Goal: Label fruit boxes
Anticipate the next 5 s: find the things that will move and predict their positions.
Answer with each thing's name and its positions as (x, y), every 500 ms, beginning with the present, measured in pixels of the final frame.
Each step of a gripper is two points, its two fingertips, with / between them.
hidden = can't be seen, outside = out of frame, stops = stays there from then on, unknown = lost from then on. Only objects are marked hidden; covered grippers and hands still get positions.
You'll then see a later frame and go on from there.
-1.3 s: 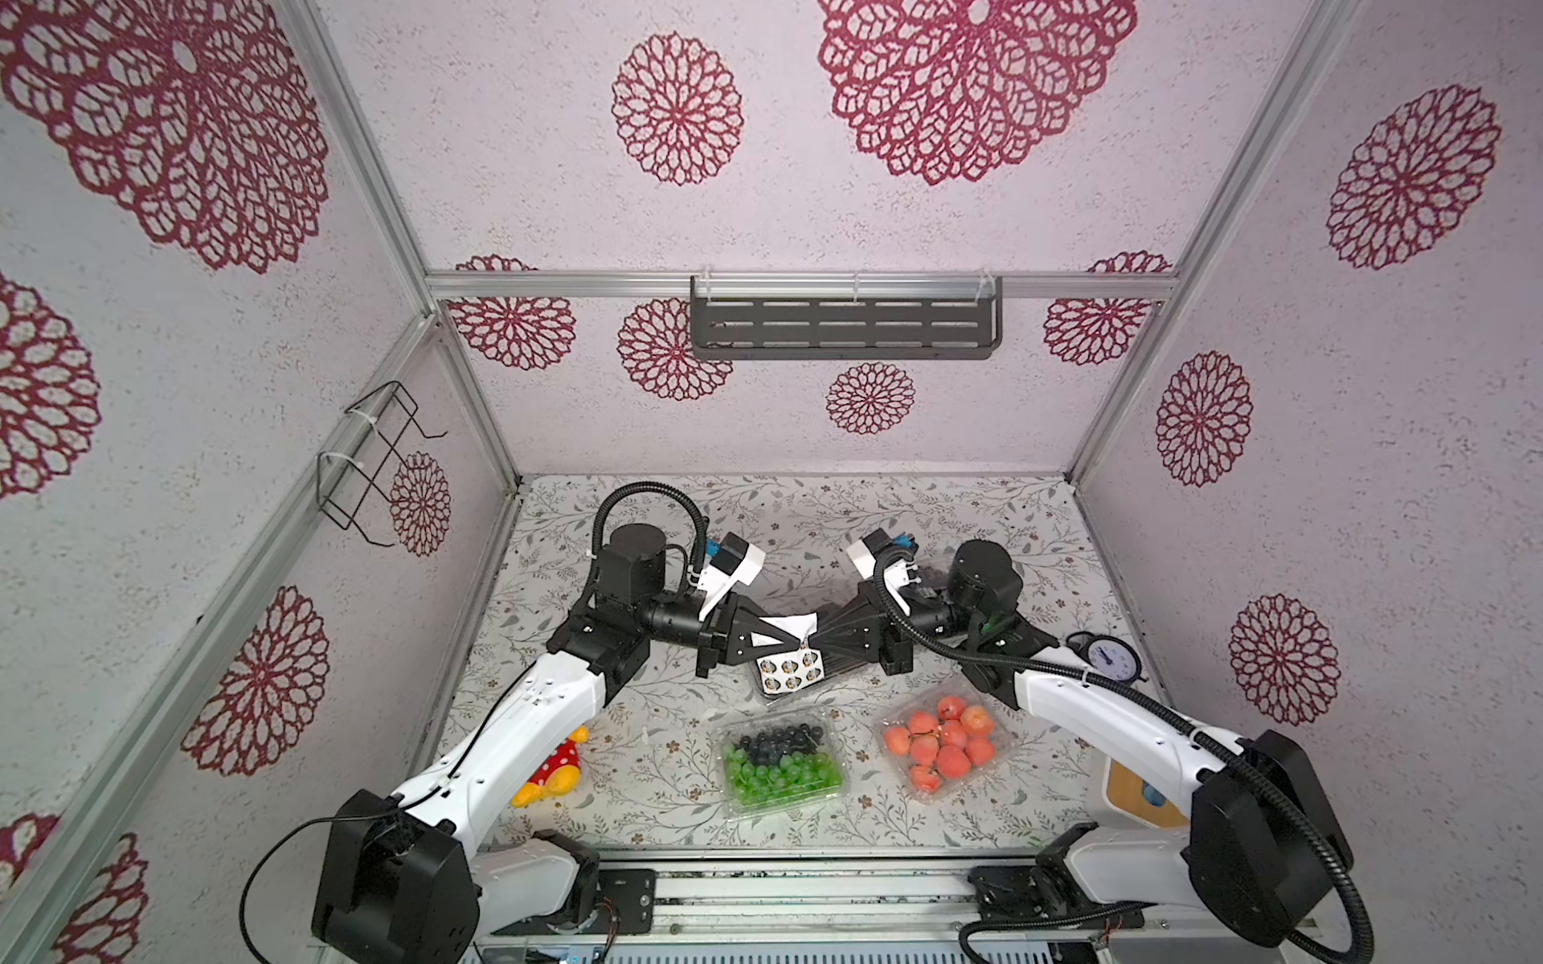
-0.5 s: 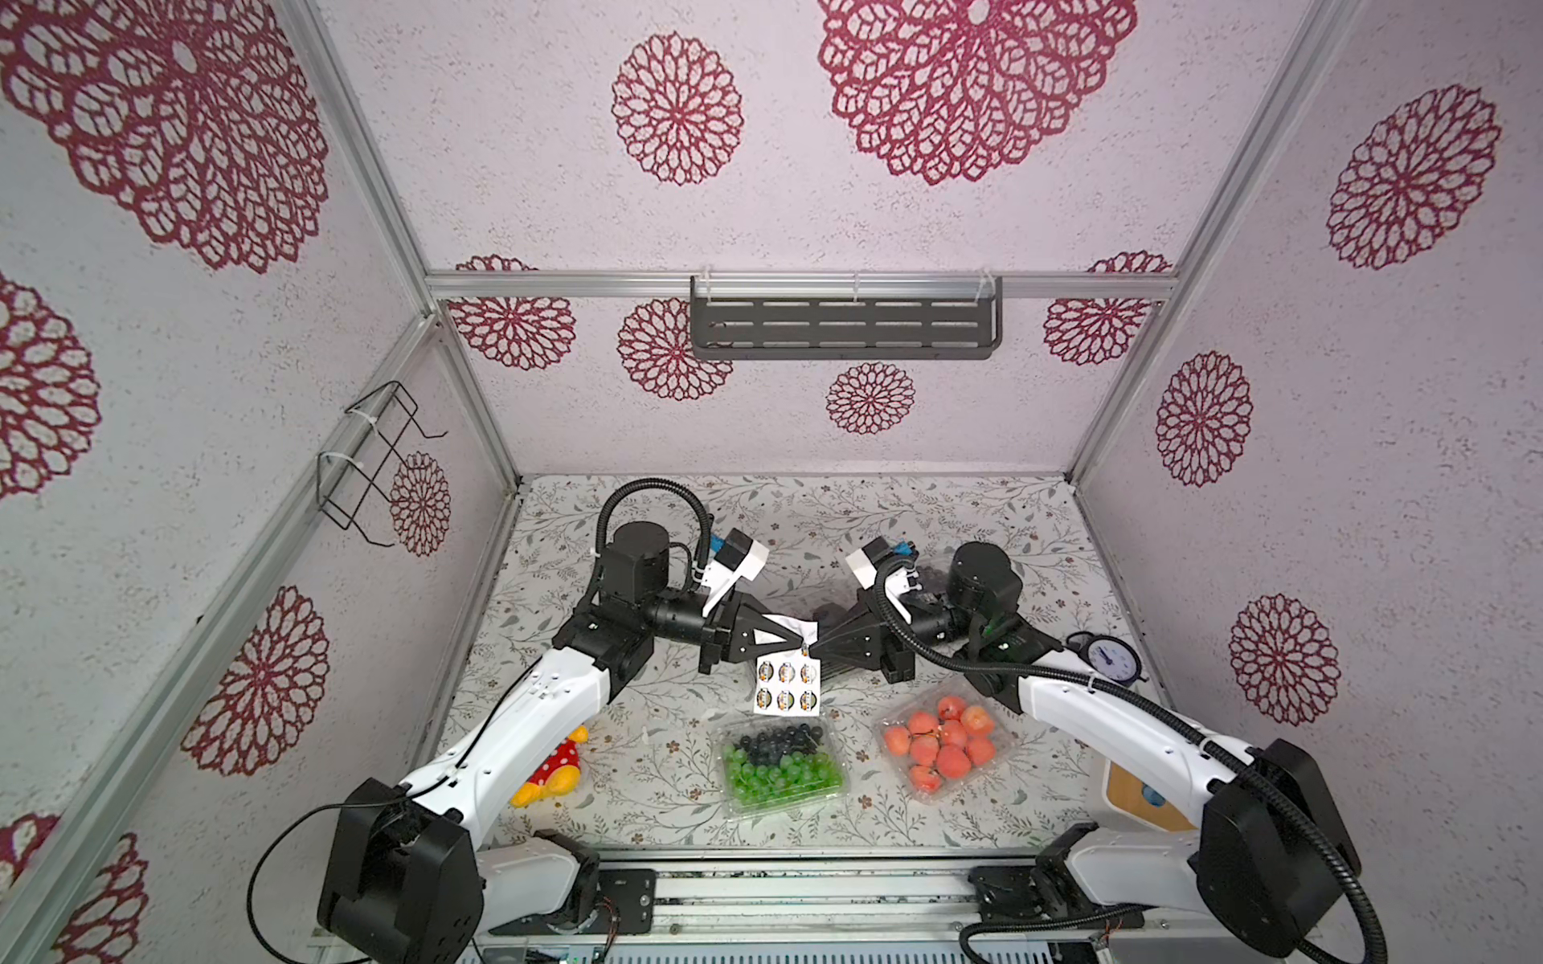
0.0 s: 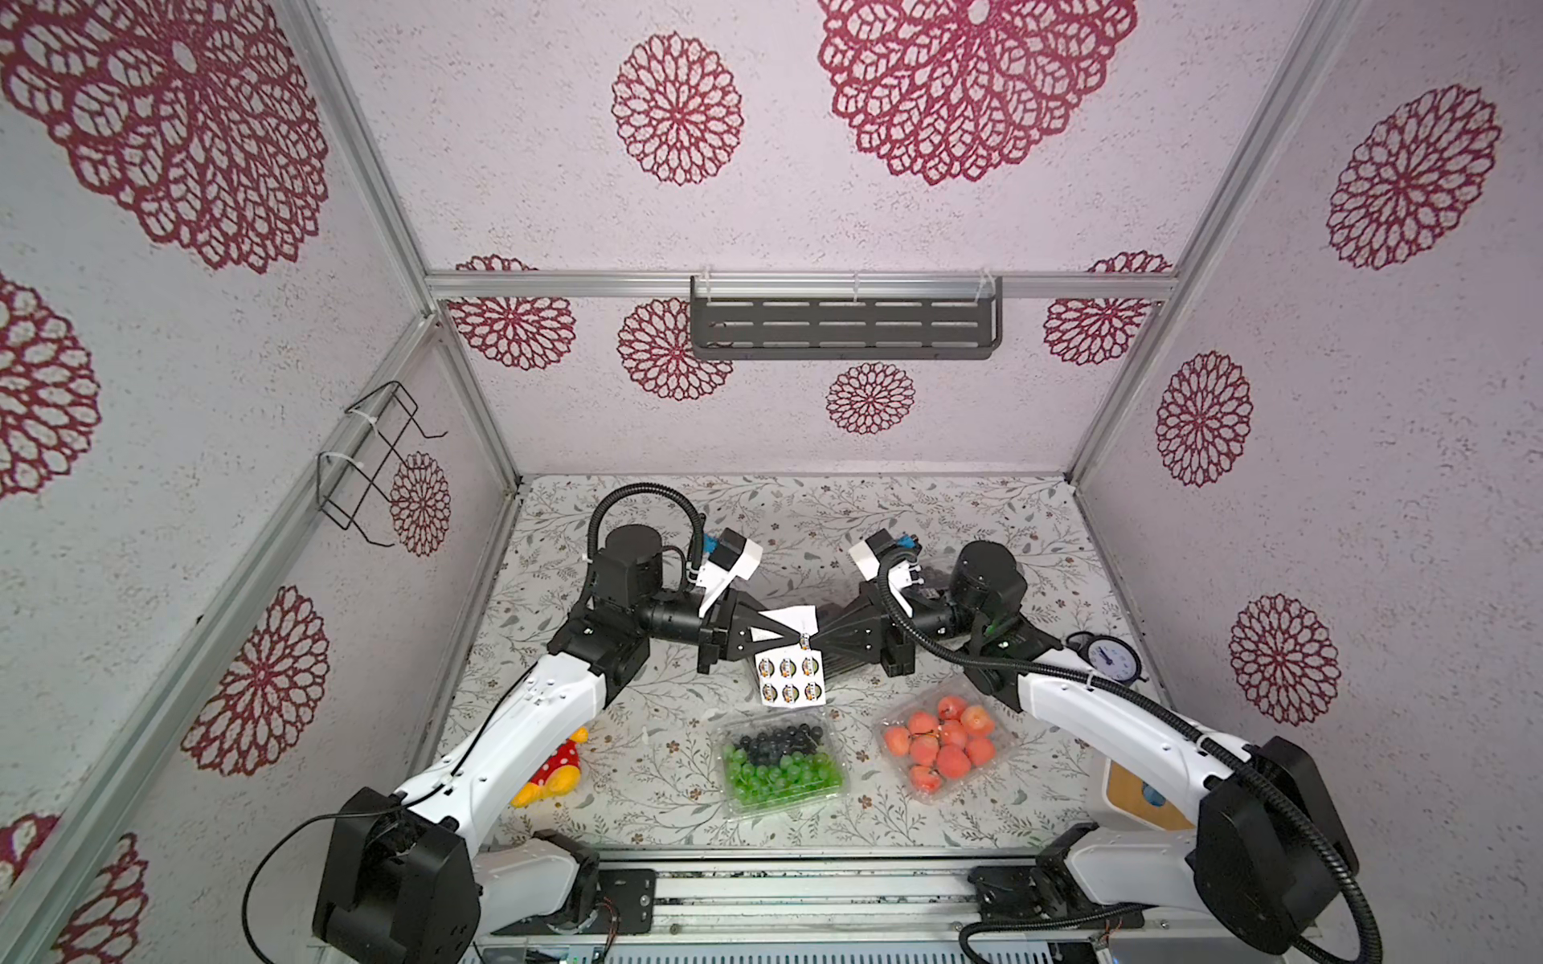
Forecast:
white sticker sheet: (788, 658) (783, 642) (778, 627) (774, 613) (774, 605) (776, 602) (782, 618) stops
small round fruit sticker: (808, 639) hidden hidden hidden hidden hidden (803, 607) (799, 603) hidden (803, 598) (801, 598)
robot's left gripper: (797, 637)/(797, 638) (796, 635)/(796, 636) (786, 596)/(786, 597) stops
robot's right gripper: (810, 641)/(810, 640) (810, 625)/(810, 610) (805, 607)/(814, 596) (791, 604)/(797, 597) (788, 610)/(794, 602) (786, 612)/(792, 605) (808, 594)/(814, 583) (809, 601)/(815, 590) (792, 605)/(804, 594) (797, 584)/(805, 576) (818, 592)/(830, 575)

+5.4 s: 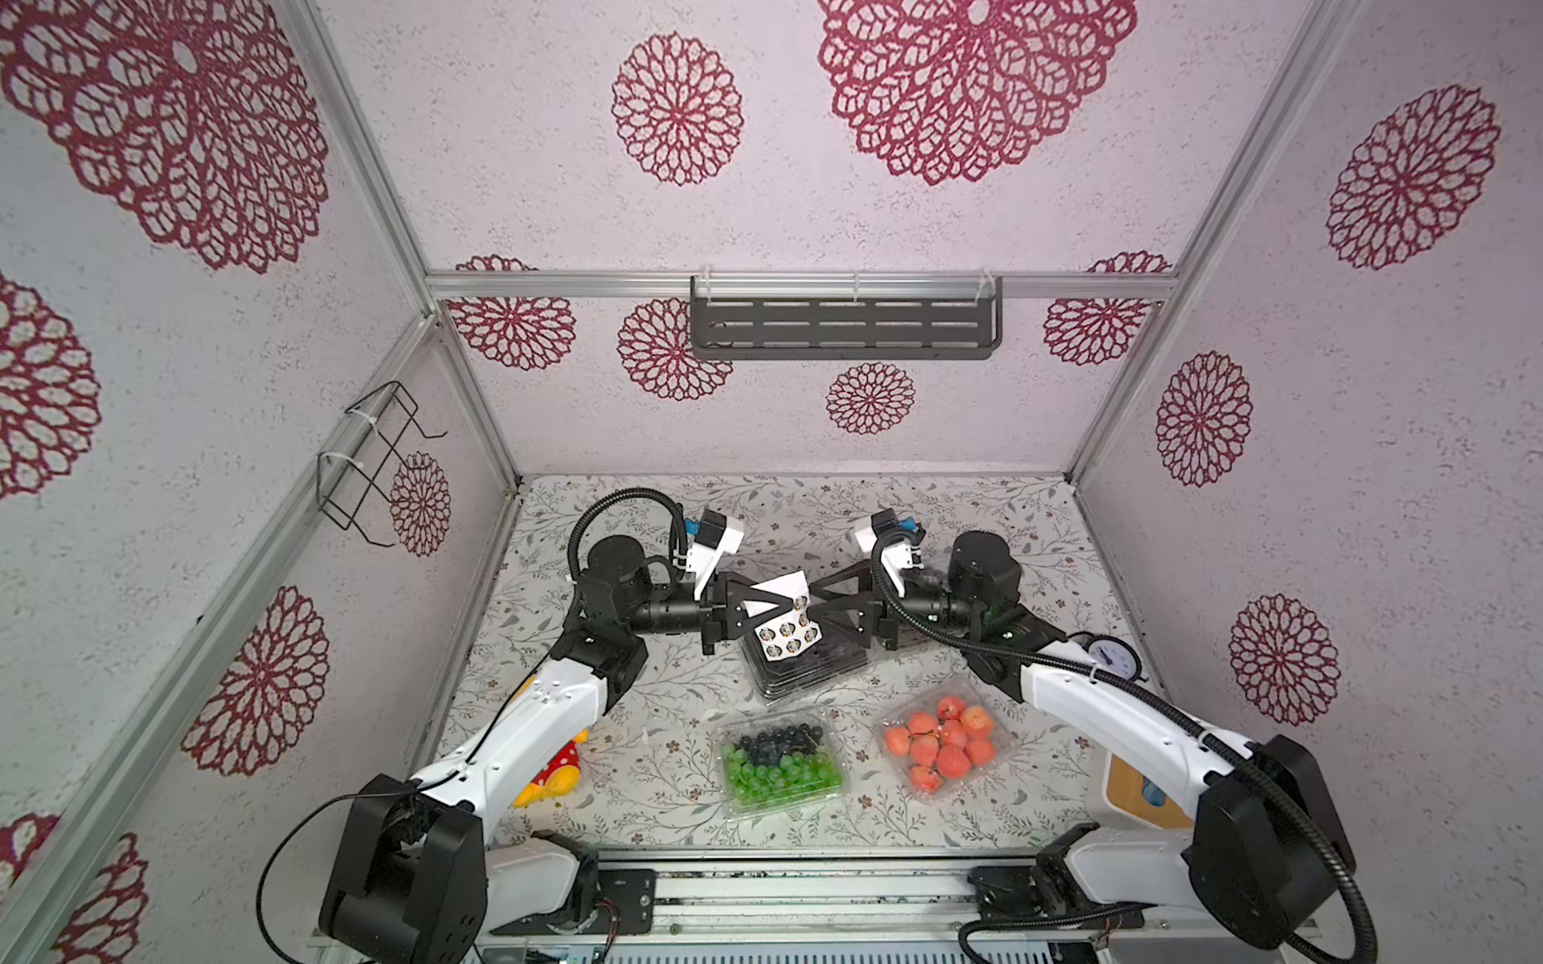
white sticker sheet: (784, 617) (785, 617) (787, 621) (790, 631) (788, 629) (787, 627) (782, 621) (771, 607) (762, 595) stops
robot's left gripper: (789, 602)/(790, 603) (789, 602)/(790, 604) (787, 600)/(788, 603) (795, 610)/(795, 611) (794, 612)/(795, 613) (792, 610)/(792, 611) (788, 604)/(788, 604) (766, 577)/(766, 578) stops
robot's right gripper: (808, 612)/(811, 589) (803, 610)/(803, 609) (805, 614)/(805, 613) (806, 621)/(806, 620) (802, 627)/(802, 627) (799, 630)/(798, 629) (804, 623)/(802, 603) (789, 601)/(811, 581) (765, 582)/(782, 569) (764, 585)/(776, 575) (775, 576)/(776, 575)

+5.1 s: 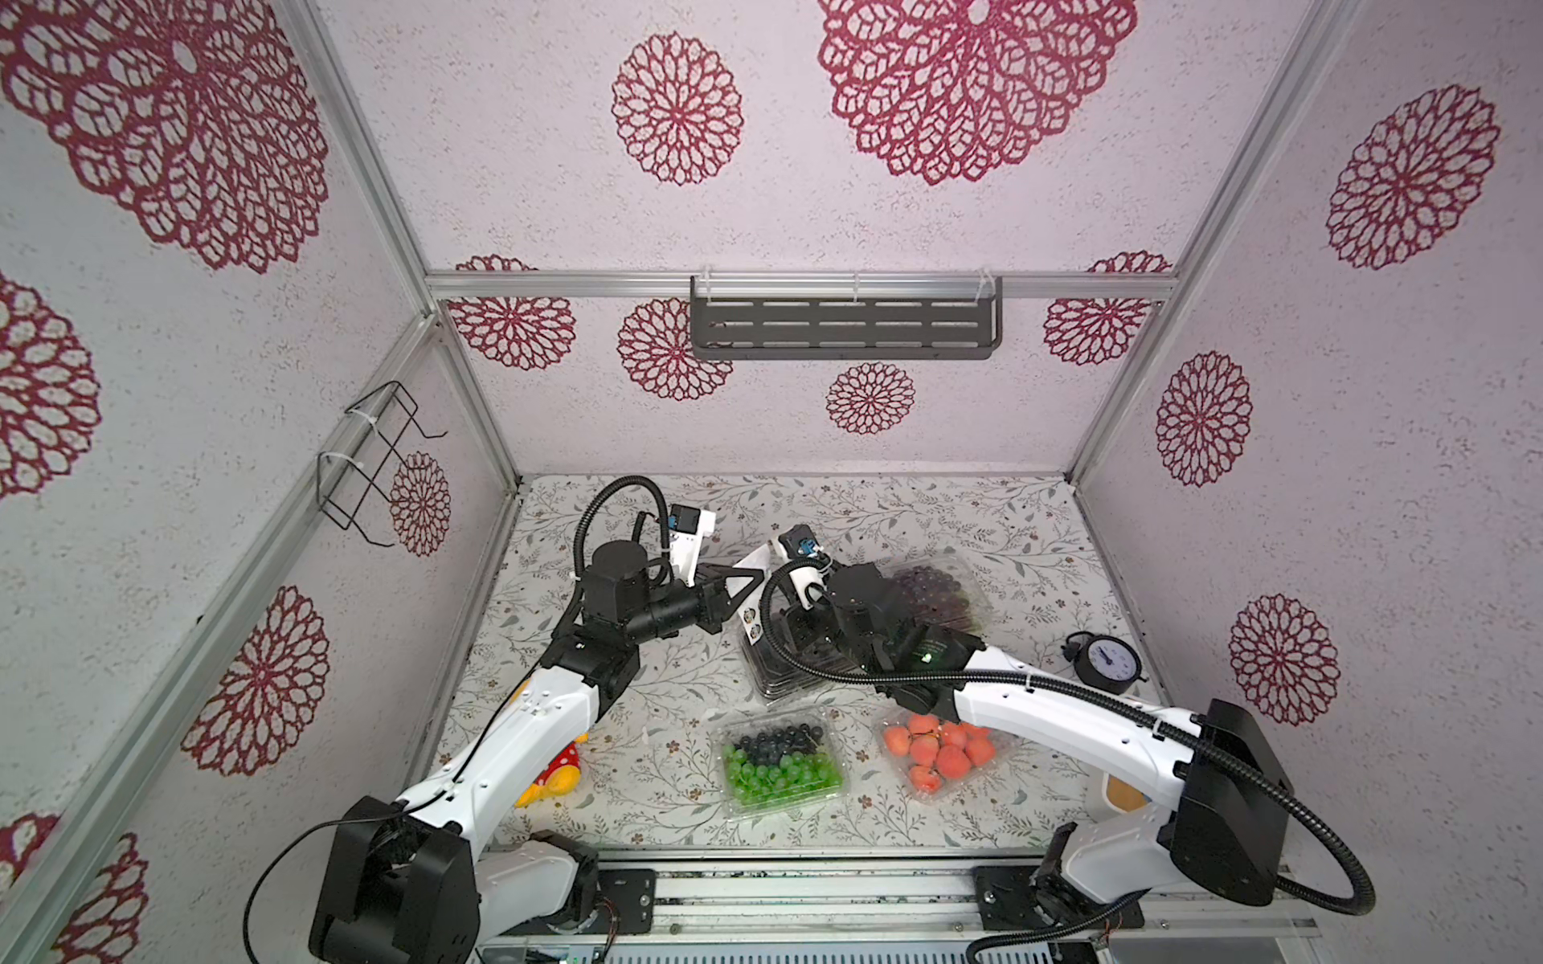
white sticker sheet: (759, 593) (757, 593) (759, 593) (764, 593) (762, 593) (755, 595) (745, 599) (755, 612) (765, 624) (759, 624) hidden
robot's left gripper: (761, 575)/(761, 576) (760, 574)/(761, 574) (761, 572)/(761, 573) (762, 575)/(763, 575) (764, 578)/(765, 578) (760, 577)/(761, 577) (748, 578)/(749, 579) (771, 603)/(772, 604) (772, 607)/(773, 607) (756, 607)/(757, 607) (679, 628)/(680, 628)
robot's right gripper: (777, 575)/(777, 574) (791, 578)/(796, 575) (770, 581)/(781, 573) (766, 585)/(780, 575) (775, 578)/(776, 577) (806, 572)/(806, 572) (892, 552)/(893, 552) (929, 595)/(930, 595) (923, 597)/(924, 597) (913, 607)/(926, 609) (884, 557)/(911, 561)

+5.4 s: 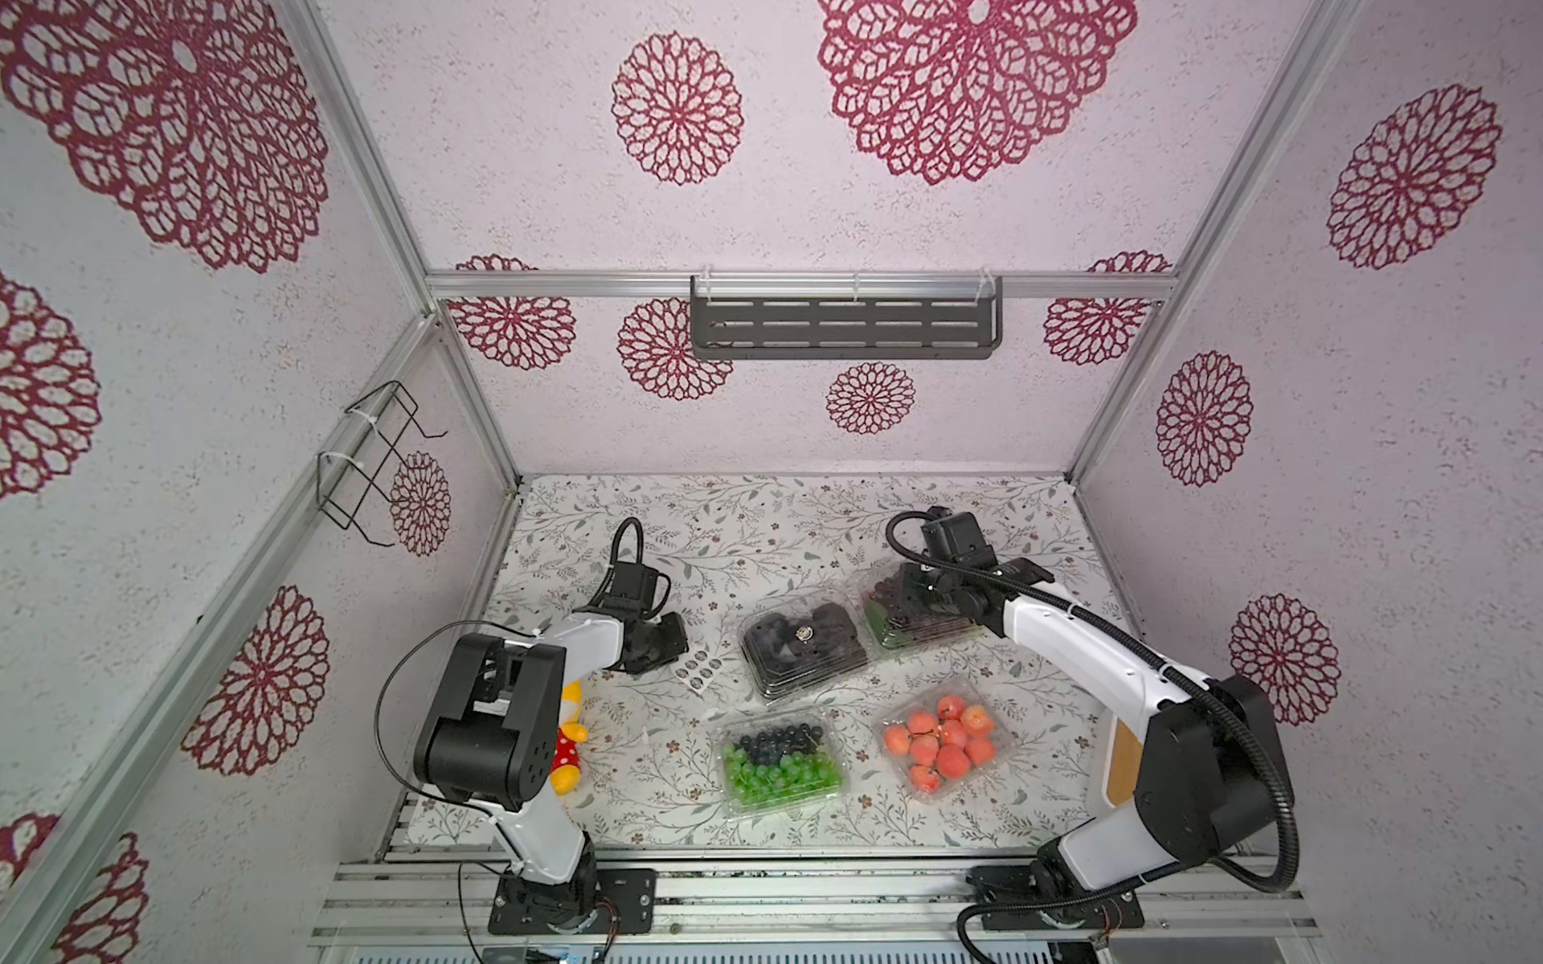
robot's left gripper: (678, 650)/(679, 650) (626, 664)/(671, 645) (648, 660)/(707, 642) (652, 677)/(708, 658) (640, 674)/(693, 650) (655, 632)/(703, 607) (649, 680)/(705, 656) (663, 677)/(714, 651) (667, 646)/(716, 623) (657, 672)/(711, 654) (643, 686)/(688, 669)
robot's right gripper: (900, 589)/(915, 591) (924, 603)/(926, 603) (921, 604)/(921, 604) (919, 595)/(920, 595) (922, 590)/(923, 591) stops

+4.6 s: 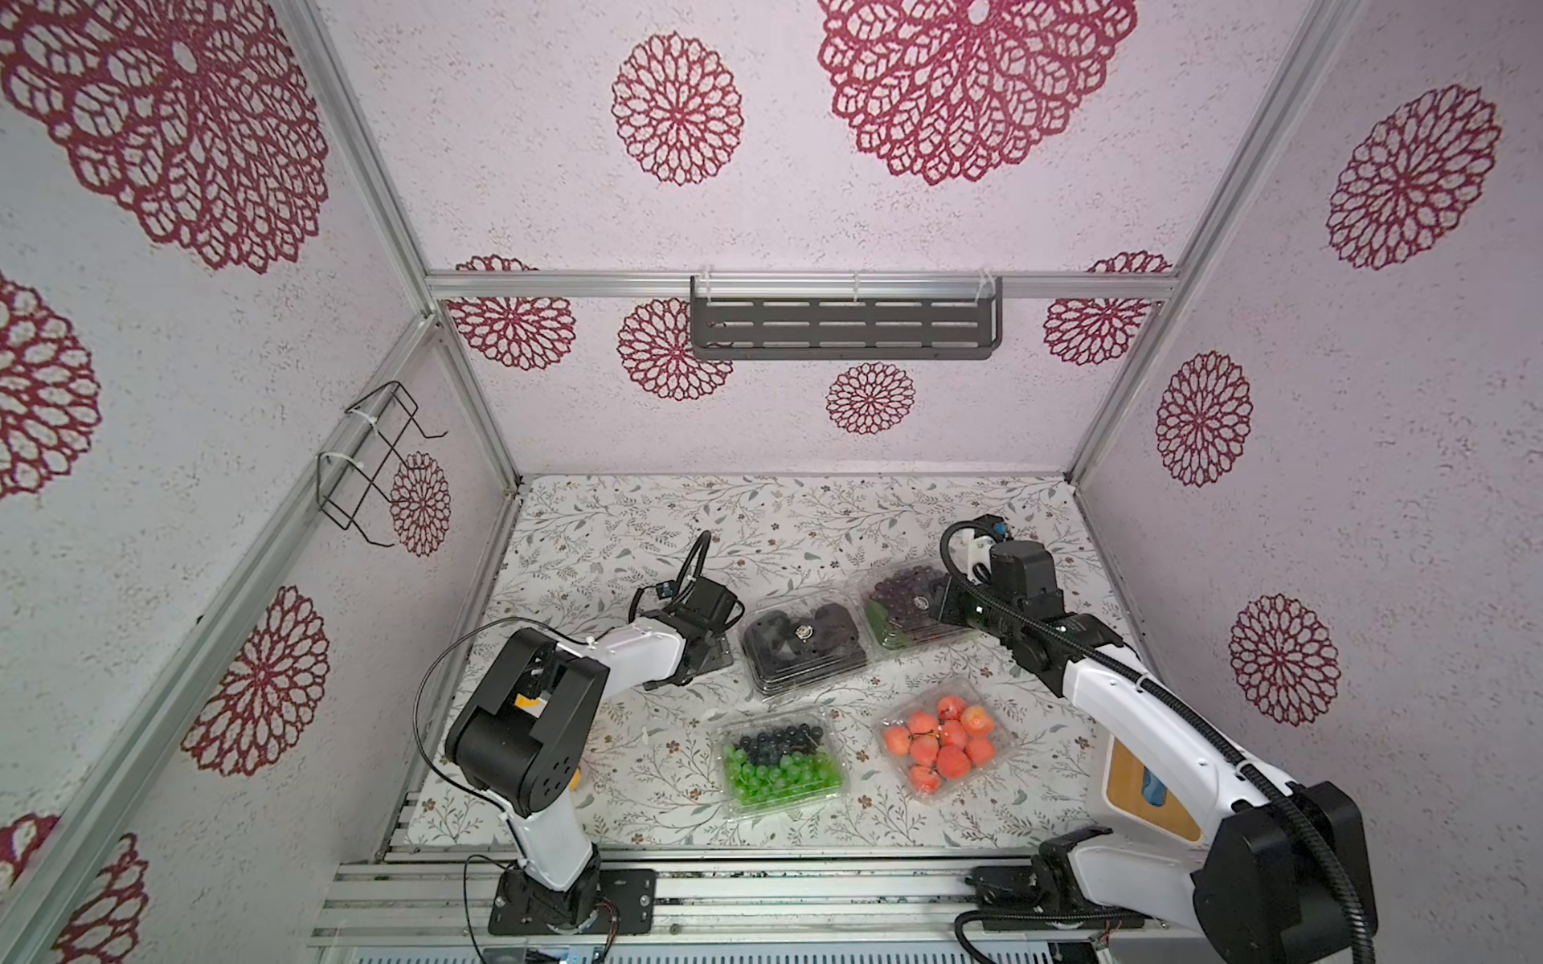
white sticker sheet: hidden hidden hidden hidden hidden hidden hidden (762, 602) (763, 604) (789, 618) (806, 630)
robot's left gripper: (655, 674)/(708, 657) (637, 691)/(683, 673) (631, 700)/(688, 676) (644, 705)/(697, 684) (655, 687)/(681, 676) (671, 673)/(684, 668) (705, 617)/(718, 615) (750, 616)/(760, 618) (760, 622)/(770, 625) (742, 616)/(776, 632) (787, 620)/(794, 665)
robot's right gripper: (931, 585)/(932, 585) (930, 585)/(930, 585) (930, 585)/(930, 585) (933, 586)/(934, 586) (932, 589)/(933, 589) (879, 598)/(880, 598) (809, 601)/(817, 599) (776, 596)/(782, 586) (768, 593)/(771, 586) (784, 601)/(784, 600) (832, 647)/(832, 646)

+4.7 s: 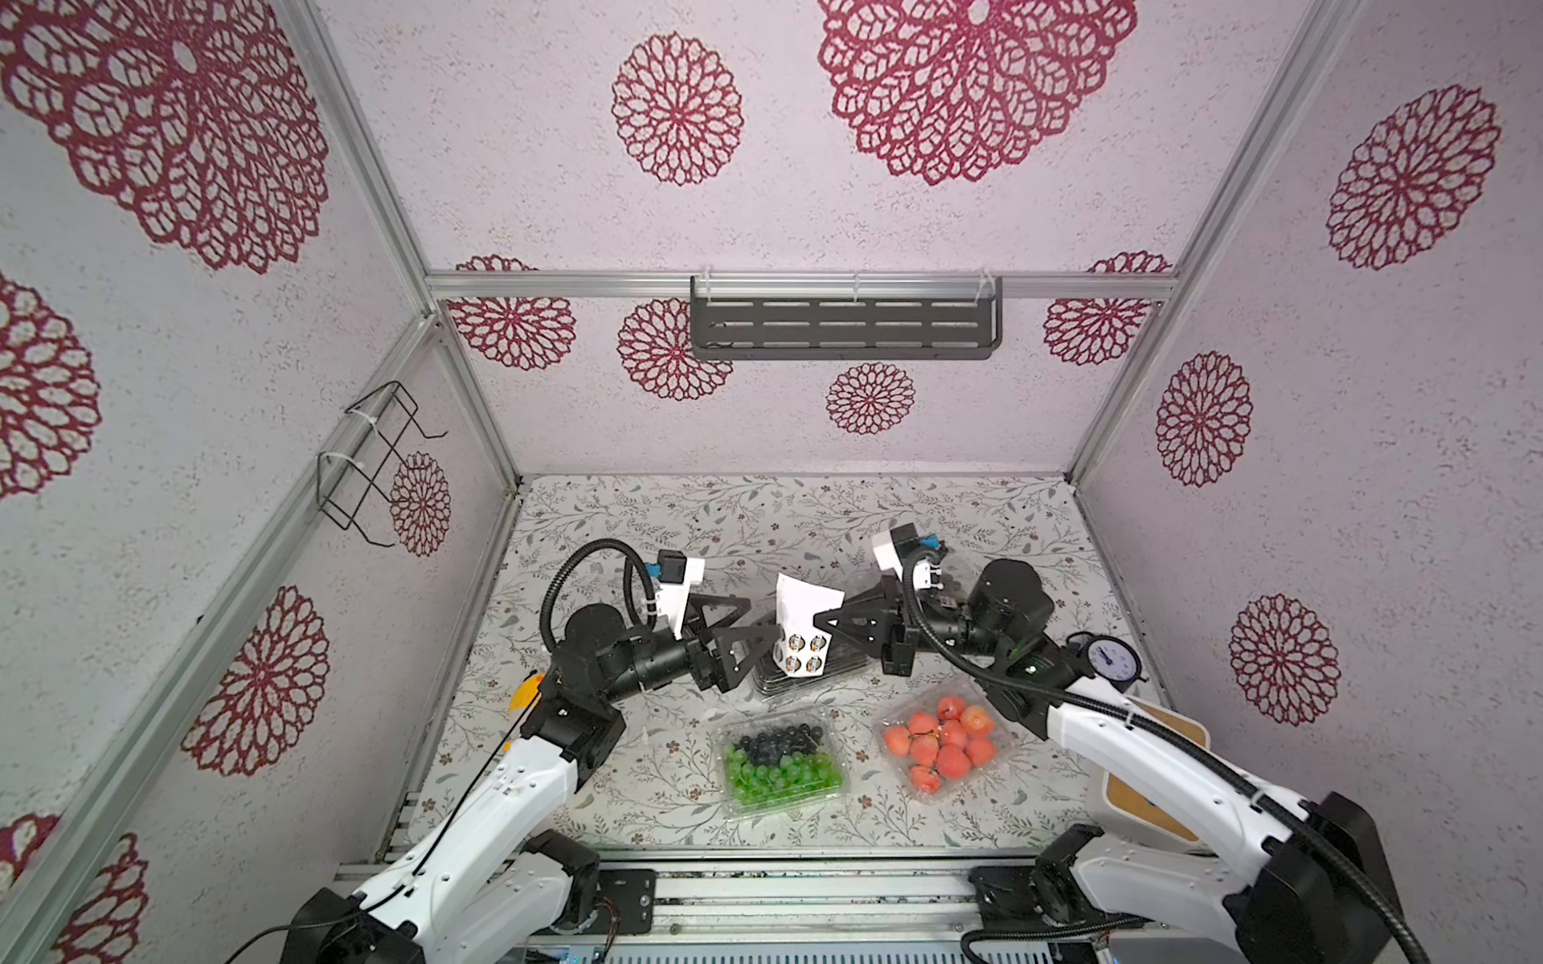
white sticker sheet: (805, 627) (807, 633) (808, 639) (810, 646) (812, 651) (813, 656) stops
robot's left gripper: (750, 605)/(777, 632) (799, 647)/(801, 675) (797, 659)/(798, 660) (798, 653)/(798, 654) (792, 655)/(793, 665) (795, 676)/(796, 681) stops
robot's right gripper: (813, 620)/(813, 619) (829, 648)/(829, 647) (828, 652)/(825, 637) (812, 673)/(807, 656) (809, 667)/(808, 666) stops

